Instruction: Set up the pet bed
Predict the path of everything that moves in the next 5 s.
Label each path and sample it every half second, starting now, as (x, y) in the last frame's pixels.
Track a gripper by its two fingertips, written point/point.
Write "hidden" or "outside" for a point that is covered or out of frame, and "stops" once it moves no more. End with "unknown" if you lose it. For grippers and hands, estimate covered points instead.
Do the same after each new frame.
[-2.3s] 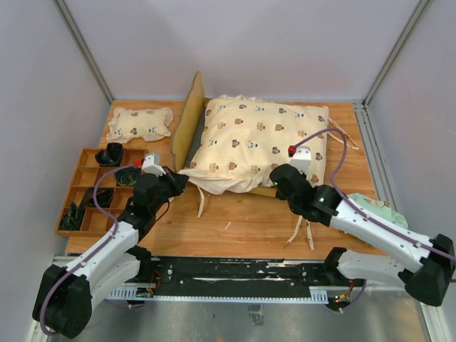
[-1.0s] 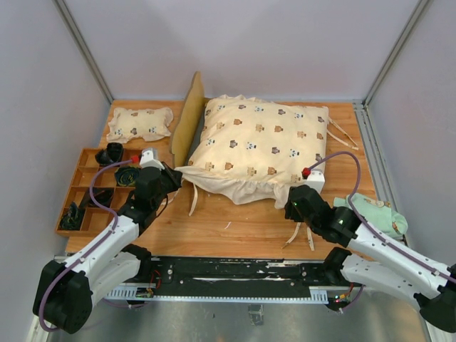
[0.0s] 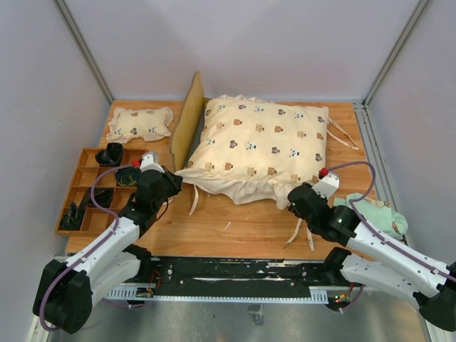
robot's left gripper: (180, 177)/(180, 177) (180, 177)/(180, 177) (176, 179)/(176, 179) (177, 182)/(177, 182) (159, 169)/(172, 161) (163, 152)/(178, 149) (174, 140)/(181, 138) (177, 122)/(184, 121) (169, 126)/(183, 121) (169, 122)/(177, 120) (180, 103)/(185, 102)
robot's right gripper: (294, 199)/(303, 203) (297, 196)/(304, 200) (315, 196)/(315, 196) (325, 203)/(326, 203) (314, 180)/(333, 183) (336, 165)/(349, 170) (318, 187)/(325, 191) (306, 194)/(312, 196) (302, 205)/(312, 208) (312, 191)/(317, 194) (301, 198)/(303, 199)

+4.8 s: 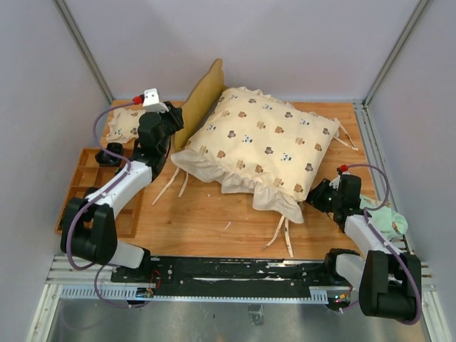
cream animal-print mattress: (257, 148) (254, 146) (255, 150) (255, 150) (255, 150) (256, 150) (257, 150) (256, 154) (255, 156) stops
robot's left gripper: (176, 110)/(182, 109) (178, 97)/(191, 95) (181, 116)/(198, 113) (173, 139)/(186, 135) (168, 120)/(177, 115) (179, 111)/(188, 107) (184, 107)/(194, 103) (183, 112)/(195, 107) (170, 108)/(180, 100) (166, 105)/(173, 97) (179, 103)/(185, 97)
robot's right gripper: (303, 196)/(305, 198) (288, 210)/(291, 211) (300, 197)/(309, 200) (332, 130)/(344, 134) (338, 127)/(347, 129) (332, 143)/(340, 145) (331, 163)/(339, 165) (330, 170)/(335, 172) (346, 169)/(354, 172) (340, 160)/(346, 163) (335, 172)/(340, 175)

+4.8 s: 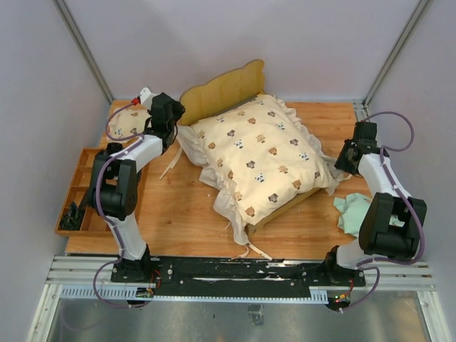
cream animal-print mattress: (253, 157) (253, 159) (246, 159) (236, 160) (234, 161) (234, 161) (234, 161) (234, 161) (222, 159) (221, 147) (235, 141)
wooden bed frame with scalloped headboard: (247, 142) (248, 142) (243, 143) (235, 144) (233, 145) (233, 145) (233, 145) (233, 145) (224, 143) (231, 133) (252, 127)
robot's left gripper: (175, 109)/(180, 103) (186, 91)/(193, 86) (182, 97)/(193, 90) (181, 115)/(194, 110) (189, 152)/(205, 149) (183, 176)/(203, 175) (187, 191)/(204, 191) (190, 194)/(206, 194) (186, 184)/(203, 182) (186, 184)/(203, 184) (194, 183)/(210, 183)
robot's right gripper: (337, 167)/(342, 169) (326, 181)/(330, 184) (320, 189)/(325, 190) (296, 202)/(300, 202) (298, 180)/(312, 181) (288, 119)/(304, 117) (275, 96)/(286, 90) (275, 96)/(282, 88) (274, 101)/(274, 100) (299, 108)/(300, 107) (322, 117)/(323, 117)

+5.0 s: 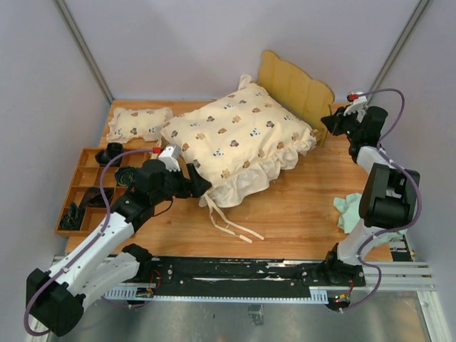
cream animal-print mattress: (237, 140) (248, 137) (250, 138) (250, 138) (250, 138) (250, 138) (250, 138) (250, 138) (250, 138) (251, 136) (253, 133)
wooden bed frame with scalloped headboard: (254, 127) (268, 128) stops
robot's left gripper: (194, 183)/(211, 184) (202, 181)/(217, 181) (201, 183)/(216, 183) (198, 186)/(211, 188) (191, 191)/(203, 191) (177, 179)/(190, 178) (185, 181)/(198, 180) (200, 164)/(211, 167) (208, 169)/(222, 175) (221, 161)/(221, 161) (222, 146)/(222, 146)
robot's right gripper: (325, 118)/(326, 118) (336, 137)/(339, 137) (349, 145)/(361, 152) (289, 161)/(298, 163) (223, 203)/(231, 198) (212, 215)/(219, 209) (222, 208)/(222, 208) (224, 212)/(224, 212) (223, 211)/(223, 211) (217, 200)/(217, 199) (207, 172)/(208, 172)

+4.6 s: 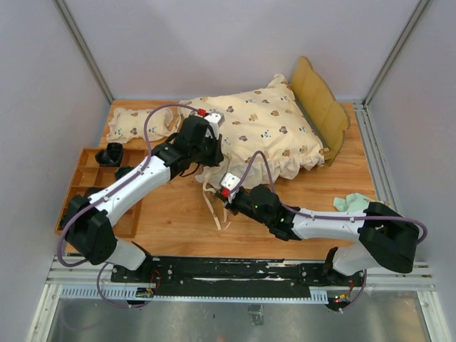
robot's left gripper: (223, 158)/(223, 158) (222, 145)/(222, 145) (223, 144)/(223, 144) (223, 142)/(223, 142) (224, 141)/(224, 141) (223, 145)/(223, 145) (223, 147)/(223, 147) (224, 148)/(224, 148) (224, 150)/(224, 150) (222, 148)/(222, 148) (223, 153)/(223, 153)
robot's right gripper: (215, 193)/(215, 193) (204, 166)/(204, 166) (202, 163)/(202, 163) (201, 165)/(201, 165) (214, 172)/(214, 172) (220, 185)/(225, 176) (233, 198)/(241, 194) (230, 198)/(240, 198) (228, 190)/(238, 192) (230, 194)/(231, 194) (230, 219)/(230, 218)

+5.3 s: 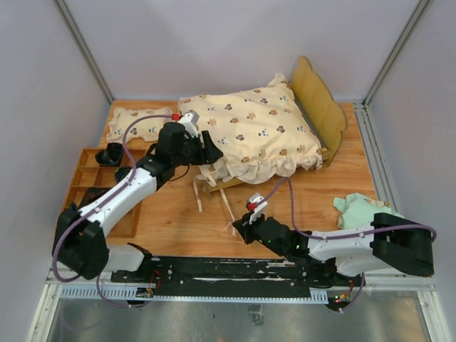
robot's left gripper: (210, 153)/(222, 153) (185, 185)/(196, 182) (192, 199)/(203, 195) (204, 199)/(204, 199) (222, 233)/(222, 233) (239, 241)/(239, 241) (201, 213)/(211, 211) (190, 197)/(199, 194) (198, 199)/(207, 197) (205, 191)/(205, 191) (208, 199)/(208, 199)
robot's right gripper: (233, 223)/(233, 223) (235, 224)/(235, 224) (229, 226)/(230, 226) (229, 222)/(229, 222) (233, 214)/(233, 214) (236, 210)/(236, 210) (235, 210)/(236, 210) (235, 210)/(236, 210) (232, 211)/(233, 211) (231, 210)/(231, 210) (229, 204)/(230, 204)

